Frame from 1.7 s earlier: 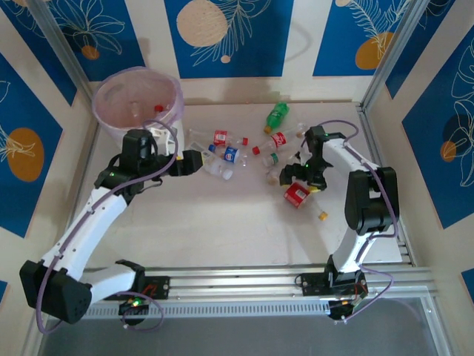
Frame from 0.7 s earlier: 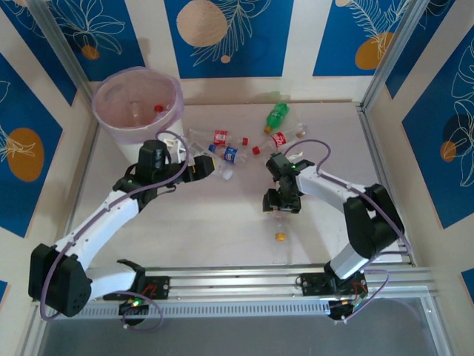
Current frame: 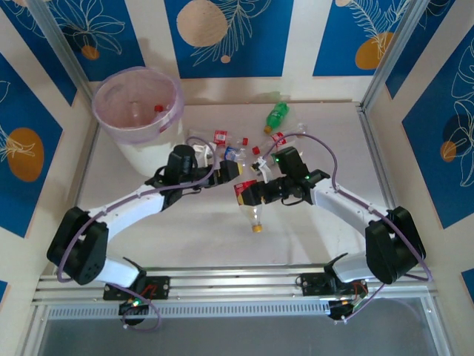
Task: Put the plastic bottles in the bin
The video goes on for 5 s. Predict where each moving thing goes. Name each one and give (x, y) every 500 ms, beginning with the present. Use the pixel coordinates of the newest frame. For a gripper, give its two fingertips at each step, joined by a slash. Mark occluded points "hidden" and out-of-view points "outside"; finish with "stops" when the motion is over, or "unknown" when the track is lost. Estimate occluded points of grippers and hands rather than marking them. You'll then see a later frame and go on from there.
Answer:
large clear bottle with yellow cap: (247, 193) (244, 193) (243, 193) (244, 184) (246, 131) (157, 94) (112, 78) (130, 92) (147, 106) (152, 113) (151, 113)
robot's left gripper: (227, 176)/(241, 171) (239, 176)/(249, 172) (241, 175)/(248, 172) (241, 167)/(249, 166) (242, 114)/(252, 116) (135, 55)/(147, 52) (98, 72)/(107, 64) (134, 96)/(142, 88) (136, 104)/(151, 93) (132, 107)/(152, 95) (107, 89)/(135, 80)
robot's right gripper: (240, 200)/(248, 197) (237, 200)/(244, 198) (239, 197)/(251, 195) (265, 185)/(281, 186) (284, 175)/(305, 180) (284, 177)/(304, 183) (283, 178)/(304, 183) (283, 179)/(303, 185) (280, 182)/(301, 188) (280, 183)/(301, 188) (281, 169)/(303, 171)

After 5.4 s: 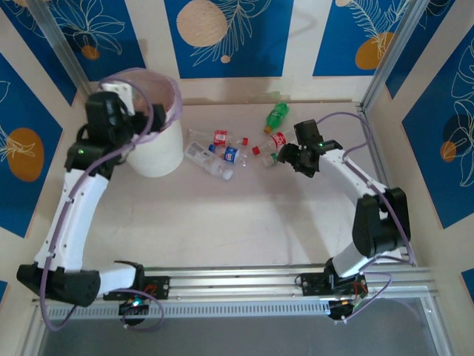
clear bottle with green label: (282, 156) (282, 156) (287, 160) (300, 171) (302, 171) (299, 171) (281, 163) (262, 173) (253, 176) (251, 175) (252, 158)
robot's left gripper: (125, 110)/(157, 108) (165, 168)/(193, 170) (166, 168)/(193, 169) (168, 170)/(195, 171) (169, 172)/(196, 173) (171, 173)/(197, 173) (196, 171)/(216, 166) (223, 174)/(238, 167) (242, 175)/(255, 170) (247, 173)/(254, 169) (246, 164)/(255, 161)
robot's right gripper: (285, 159)/(303, 168) (282, 145)/(300, 159) (284, 152)/(302, 163) (295, 162)/(317, 172) (289, 173)/(307, 182) (292, 180)/(302, 184) (277, 178)/(287, 178) (252, 190)/(259, 187) (249, 192)/(254, 190) (247, 192)/(256, 189) (263, 183)/(279, 179)

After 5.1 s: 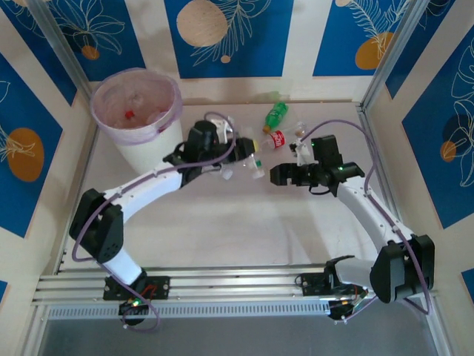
clear bottle with green label: (252, 154) (173, 64) (145, 88) (137, 104) stops
slim clear bottle with red label: (218, 138) (218, 138) (218, 138) (218, 138) (218, 138) (218, 138) (218, 138) (218, 138) (218, 138) (219, 126) (221, 118)
robot's left gripper: (246, 149)/(255, 147) (168, 66)/(177, 61) (131, 95)/(140, 87) (141, 110)/(149, 102) (138, 112)/(154, 96) (138, 112)/(154, 96) (124, 102)/(146, 90) (114, 100)/(142, 91) (146, 170)/(172, 164) (163, 197)/(184, 185) (174, 195)/(189, 180)
robot's right gripper: (271, 177)/(288, 176) (283, 180)/(302, 183) (287, 183)/(307, 186) (286, 184)/(306, 186) (285, 185)/(306, 187) (285, 186)/(305, 188) (269, 175)/(292, 171) (233, 166)/(251, 155) (212, 165)/(226, 155) (208, 173)/(224, 164) (218, 180)/(230, 173)

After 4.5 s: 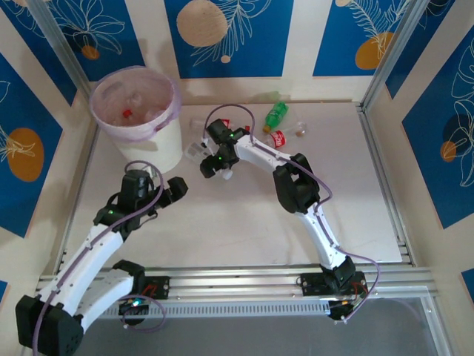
clear bottle with white cap: (208, 161) (216, 166) (224, 170) (231, 174) (233, 173) (230, 175) (219, 162) (199, 124) (179, 85) (164, 67) (154, 79)
slim clear bottle with red label: (219, 126) (221, 118) (223, 110) (224, 103) stops
robot's left gripper: (163, 197)/(184, 185) (174, 195)/(189, 180) (196, 189)/(205, 172) (214, 187)/(221, 172) (221, 181)/(227, 165) (223, 179)/(230, 163) (226, 174)/(230, 165) (226, 174)/(231, 165) (234, 103)/(240, 96) (124, 58)/(133, 48) (127, 86)/(138, 78)
robot's right gripper: (208, 173)/(224, 164) (218, 180)/(230, 173) (230, 196)/(242, 190) (229, 195)/(241, 191) (233, 191)/(245, 189) (228, 197)/(239, 194) (224, 197)/(234, 194) (228, 195)/(246, 189) (248, 184)/(268, 181) (250, 189)/(270, 185) (253, 191)/(273, 187)

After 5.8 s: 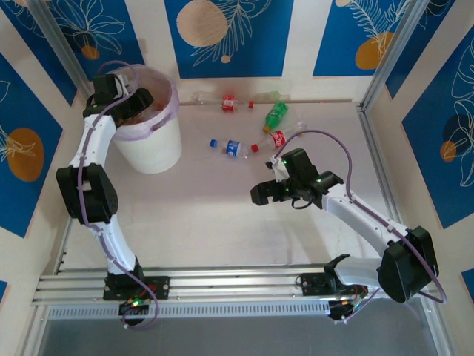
Coca-Cola bottle with red cap: (279, 138) (279, 138) (279, 138) (279, 138) (279, 138) (282, 138) (293, 143) (295, 142) (275, 149) (244, 162) (241, 162)
robot's left gripper: (141, 107)/(151, 100) (139, 114)/(158, 102) (129, 98)/(150, 87) (109, 89)/(137, 81) (145, 155)/(172, 150) (118, 135)/(148, 129) (146, 131)/(170, 124) (169, 134)/(186, 124) (201, 138)/(214, 128) (228, 155)/(242, 146) (236, 153)/(245, 146)
robot's right gripper: (254, 196)/(275, 190) (256, 195)/(277, 188) (262, 184)/(284, 178) (279, 154)/(300, 159) (271, 139)/(289, 150) (267, 137)/(284, 148) (280, 148)/(293, 157) (292, 153)/(305, 159) (256, 169)/(265, 167) (244, 180)/(251, 176) (240, 182)/(247, 177)

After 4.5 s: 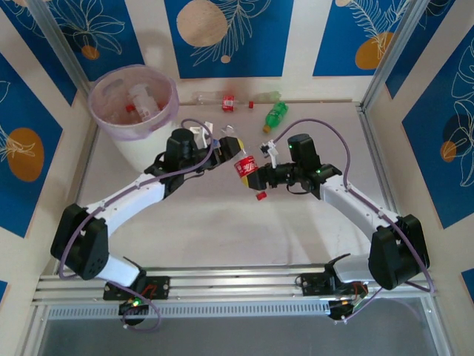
Coca-Cola bottle with red cap: (244, 162) (241, 162) (240, 162) (240, 164) (245, 145) (194, 84) (116, 72) (118, 90) (121, 109) (124, 110) (127, 111)
robot's left gripper: (228, 155)/(242, 146) (236, 154)/(245, 146) (237, 151)/(242, 147) (237, 154)/(243, 149) (241, 139)/(247, 135) (188, 66)/(193, 61) (93, 63)/(99, 55) (93, 77)/(103, 71) (114, 97)/(124, 94) (115, 105)/(133, 100) (114, 107)/(138, 100)
robot's right gripper: (244, 180)/(251, 176) (240, 182)/(247, 177) (239, 181)/(249, 175) (242, 179)/(257, 170) (276, 158)/(297, 157) (290, 162)/(310, 168) (290, 164)/(309, 170) (285, 167)/(304, 174) (274, 169)/(294, 173) (272, 168)/(291, 171) (271, 168)/(292, 168)

